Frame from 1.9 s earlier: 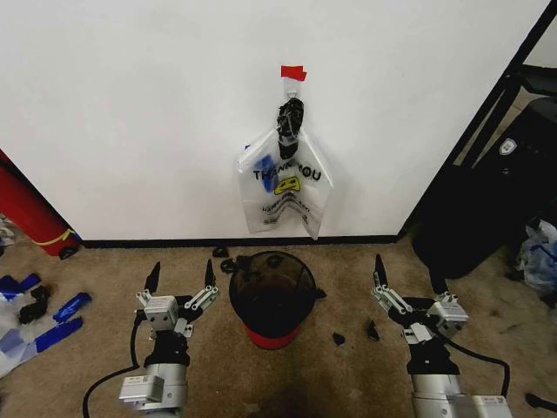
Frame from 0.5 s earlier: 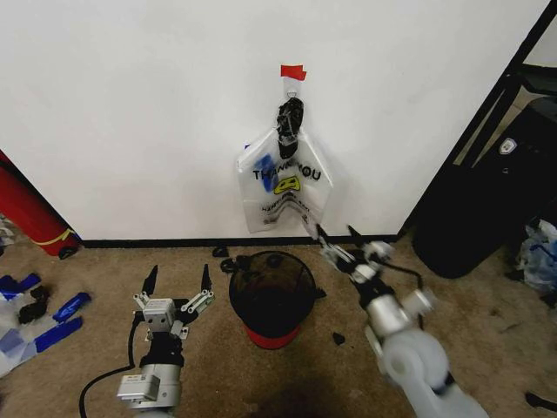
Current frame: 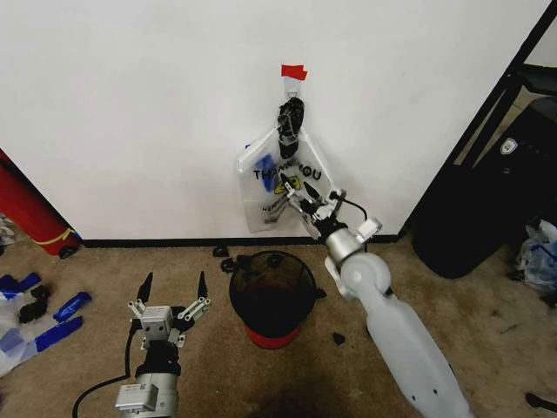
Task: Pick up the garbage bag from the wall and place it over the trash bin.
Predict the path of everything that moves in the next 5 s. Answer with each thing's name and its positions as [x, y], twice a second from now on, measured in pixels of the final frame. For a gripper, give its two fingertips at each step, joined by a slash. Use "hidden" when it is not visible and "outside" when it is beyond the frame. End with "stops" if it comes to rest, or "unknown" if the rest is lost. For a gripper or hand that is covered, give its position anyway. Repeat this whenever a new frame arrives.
clear plastic bag with blue handles: [285, 181] [285, 181] [285, 181] [286, 181] [290, 181] [294, 181] [299, 182] [307, 192] [317, 204] [322, 210] [314, 201]
robot's left gripper: [154, 273]/[201, 272] [151, 271]/[198, 269] [150, 268]/[197, 266] [148, 267]/[196, 265] [147, 267]/[194, 264] [151, 267]/[197, 264] [154, 266]/[201, 264] [159, 266]/[204, 264] [163, 264]/[208, 262] [168, 264]/[212, 263] [176, 259]/[220, 259]
robot's right gripper: [302, 182]/[283, 175] [290, 157]/[271, 149] [294, 150]/[277, 142] [292, 147]/[285, 143] [291, 145]/[291, 145] [302, 166]/[302, 166] [307, 197]/[307, 197] [317, 225]/[317, 225] [333, 249]/[333, 249] [341, 275]/[341, 275] [342, 254]/[342, 254]

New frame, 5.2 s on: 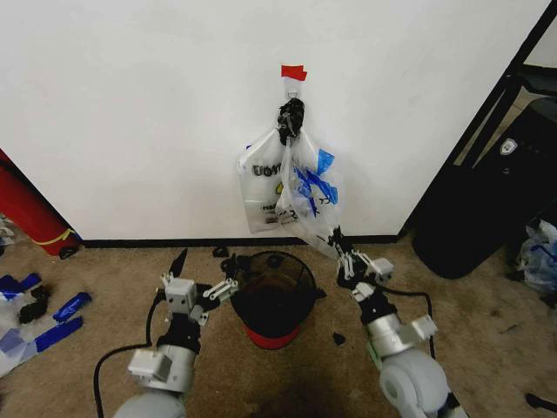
clear plastic bag with blue handles: [311, 197] [309, 193] [314, 196] [317, 196] [321, 196] [323, 196] [316, 195] [309, 194] [302, 193] [298, 192] [298, 191]
robot's left gripper: [191, 248]/[234, 252] [230, 208]/[270, 221] [298, 181]/[331, 201] [304, 184]/[333, 203] [310, 187]/[335, 204] [312, 197]/[319, 202] [315, 199]/[315, 199] [308, 179]/[308, 179] [284, 190]/[284, 191] [278, 191]/[278, 191] [277, 191]/[277, 191]
robot's right gripper: [334, 231]/[334, 231] [326, 221]/[326, 221] [356, 223]/[355, 223] [358, 223]/[358, 223] [363, 223]/[363, 223] [368, 219]/[368, 219] [369, 220]/[368, 220] [373, 220]/[365, 221] [384, 202]/[353, 213] [331, 183]/[304, 209] [305, 193]/[290, 210]

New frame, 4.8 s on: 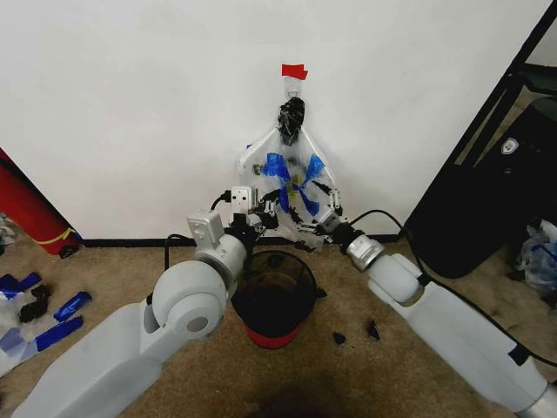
clear plastic bag with blue handles: [298, 192] [298, 191] [299, 191] [307, 193] [312, 200] [319, 202] stops
robot's left gripper: [277, 190]/[277, 190] [278, 191]/[278, 191] [278, 192]/[278, 192] [260, 202]/[260, 202] [249, 230]/[250, 230] [243, 258]/[243, 258] [257, 225]/[265, 226] [252, 204]/[281, 210] [243, 201]/[278, 206] [256, 201]/[278, 204] [266, 202]/[268, 203]
robot's right gripper: [309, 187]/[290, 209] [309, 195]/[301, 203] [319, 198]/[319, 198] [365, 177]/[365, 177] [377, 211]/[377, 211] [379, 228]/[379, 228] [377, 220]/[377, 220] [378, 219]/[378, 219] [382, 216]/[382, 216] stops

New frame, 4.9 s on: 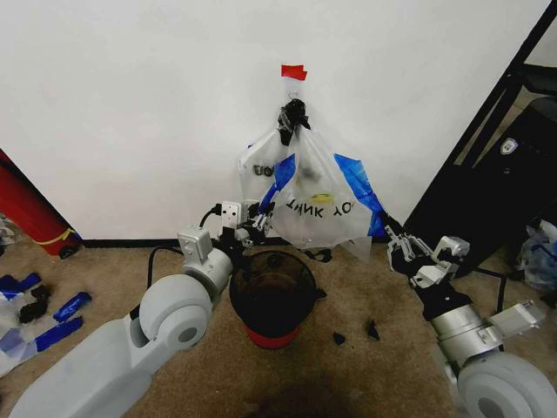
clear plastic bag with blue handles: [320, 199] [317, 210] [313, 220] [305, 213] [292, 223] [285, 248] [275, 263] [272, 273] [272, 284] [272, 291] [273, 295]
robot's left gripper: [264, 202]/[270, 203] [259, 211]/[259, 211] [247, 234]/[247, 234] [221, 202]/[221, 202] [196, 184]/[197, 184] [219, 216]/[219, 216] [222, 233]/[222, 233] [217, 268]/[217, 268] [216, 303]/[217, 303] [213, 312]/[214, 312] [214, 321]/[214, 321]
robot's right gripper: [381, 215]/[381, 215] [382, 224]/[381, 224] [382, 235]/[382, 235] [390, 190]/[390, 190] [381, 183]/[381, 183] [357, 205]/[357, 205] [325, 242]/[325, 242] [327, 268]/[327, 268] [339, 296]/[339, 296] [334, 298]/[334, 298] [340, 308]/[340, 308]

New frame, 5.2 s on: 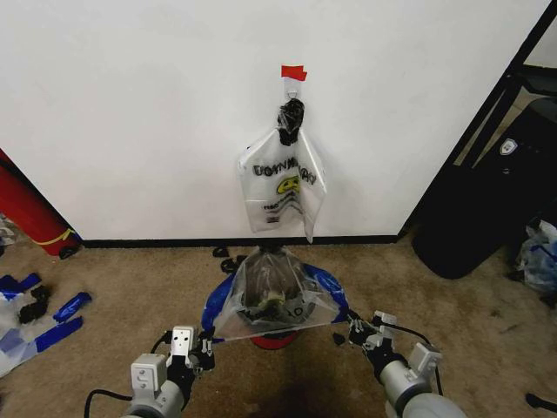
robot's left gripper: [213, 329]/[213, 329] [219, 332]/[219, 332] [229, 326]/[230, 326] [223, 326]/[226, 326] [214, 331]/[238, 332] [194, 321]/[234, 323] [187, 254]/[226, 256] [213, 239]/[242, 248] [233, 241]/[256, 251] [242, 255]/[257, 261] [250, 260]/[253, 261]
robot's right gripper: [345, 309]/[345, 309] [334, 302]/[334, 302] [333, 299]/[333, 299] [336, 296]/[335, 296] [348, 298]/[332, 296] [376, 298]/[346, 295] [415, 257]/[375, 259] [417, 260]/[374, 264] [423, 270]/[380, 271] [429, 268]/[387, 266] [430, 269]/[388, 267]

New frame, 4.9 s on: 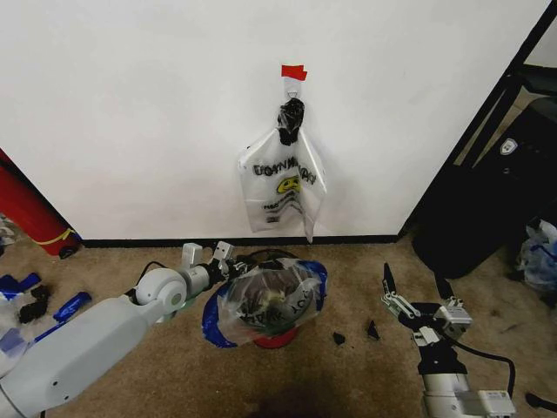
black mesh trash bin with red base: [271, 297] [268, 285] [256, 288] [255, 287] [260, 293] stops
robot's left gripper: [250, 260]/[254, 261] [243, 249]/[243, 249] [219, 265]/[219, 265] [217, 274]/[218, 274] [225, 278]/[226, 278] [210, 276]/[227, 270] [175, 223]/[212, 222] [165, 229]/[205, 236] [177, 247]/[216, 254] [184, 248]/[223, 255] [187, 246]/[226, 253]
robot's right gripper: [430, 269]/[388, 267] [429, 269]/[387, 267] [424, 268]/[382, 266] [419, 274]/[378, 274] [416, 275]/[375, 275] [414, 268]/[373, 268] [408, 253]/[370, 251] [337, 266]/[308, 264] [315, 272]/[285, 270] [300, 281]/[285, 279] [292, 280]/[292, 280]

